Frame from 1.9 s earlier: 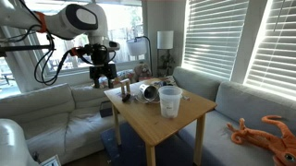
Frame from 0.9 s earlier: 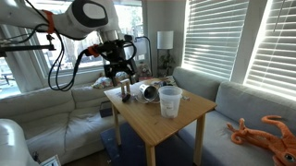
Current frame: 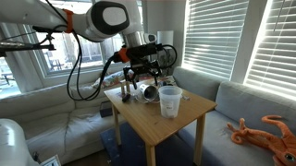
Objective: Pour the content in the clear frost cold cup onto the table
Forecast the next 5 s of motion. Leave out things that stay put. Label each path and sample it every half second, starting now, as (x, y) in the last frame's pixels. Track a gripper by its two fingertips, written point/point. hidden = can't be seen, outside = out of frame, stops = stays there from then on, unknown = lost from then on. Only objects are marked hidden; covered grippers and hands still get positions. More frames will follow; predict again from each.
clear frosted plastic cup: (170, 101) (170, 101) (170, 101) (170, 101) (170, 101) (165, 97) (158, 92) (153, 88) (152, 88) (150, 88) (151, 85)
small wooden block: (170, 113) (170, 113) (170, 113) (170, 113) (170, 113) (164, 108) (155, 102) (148, 97) (145, 95) (142, 94) hidden
gripper: (157, 85)/(138, 89) (157, 85)/(138, 89) (160, 86)/(142, 89) (164, 86)/(147, 89) (164, 92)/(154, 94) (159, 97)/(158, 97) (153, 91)/(152, 91) (145, 79)/(144, 79) (146, 81)/(145, 81) (145, 81)/(145, 80) (148, 78)/(147, 78)

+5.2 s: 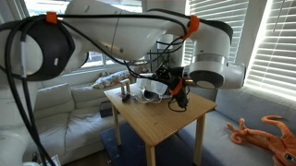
clear frosted plastic cup: (152, 84) (152, 79) (151, 76) (152, 75) hidden hidden (145, 71) (134, 67) (141, 75) (156, 82) (166, 82)
gripper: (152, 77)/(152, 77) (154, 71)/(154, 70) (152, 70)/(152, 69) (149, 66)/(149, 65) (148, 59)/(148, 59) (149, 60)/(150, 59) (145, 62)/(146, 61) (137, 59)/(137, 58) (140, 65)/(140, 64) (152, 72)/(152, 72) (160, 72)/(159, 72)

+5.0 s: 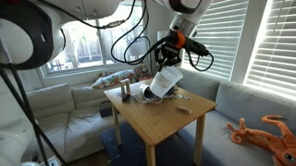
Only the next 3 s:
clear frosted plastic cup: (166, 82) (173, 81) (176, 84) (174, 87) (172, 89) (172, 93) (171, 95)
gripper: (160, 72)/(159, 72) (166, 73)/(165, 72) (170, 77)/(169, 77) (166, 80)/(165, 80) (163, 83)/(163, 83) (165, 87)/(164, 87) (167, 84)/(158, 84)

